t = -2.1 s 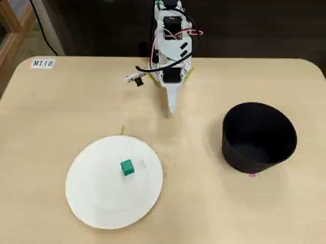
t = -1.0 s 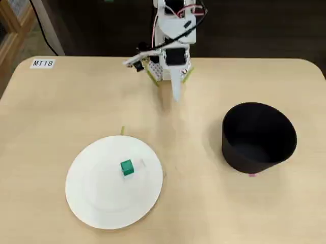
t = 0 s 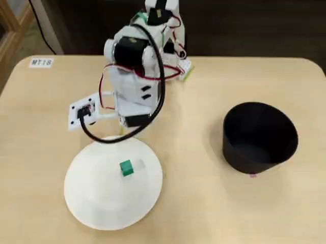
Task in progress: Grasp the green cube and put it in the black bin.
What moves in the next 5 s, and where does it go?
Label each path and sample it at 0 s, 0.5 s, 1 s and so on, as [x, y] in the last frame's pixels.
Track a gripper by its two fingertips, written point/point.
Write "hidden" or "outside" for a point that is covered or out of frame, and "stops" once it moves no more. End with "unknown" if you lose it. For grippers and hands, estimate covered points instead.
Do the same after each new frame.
green cube: [127, 167] [127, 167] [127, 168] [126, 169] [127, 168] [127, 166] [128, 158] [157, 142] [268, 115] [259, 147] [255, 142]
white robot gripper: [136, 134]/[138, 138] [137, 147]/[145, 160] [131, 154]/[141, 169] [128, 162]/[134, 175] [127, 163]/[130, 175] [127, 163]/[127, 174] [128, 156]/[128, 166] [156, 142]/[159, 151] [267, 108]/[283, 117] [255, 115]/[282, 131] [194, 105]/[202, 111]

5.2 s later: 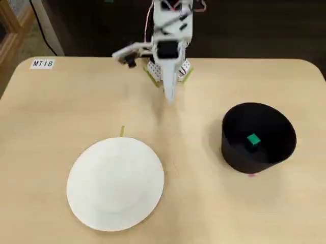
white robot gripper: [170, 101]/[170, 103] [164, 115]/[164, 118] [168, 115]/[168, 118] [165, 111]/[168, 111] [168, 113]/[170, 114] [170, 117]/[172, 119] stops

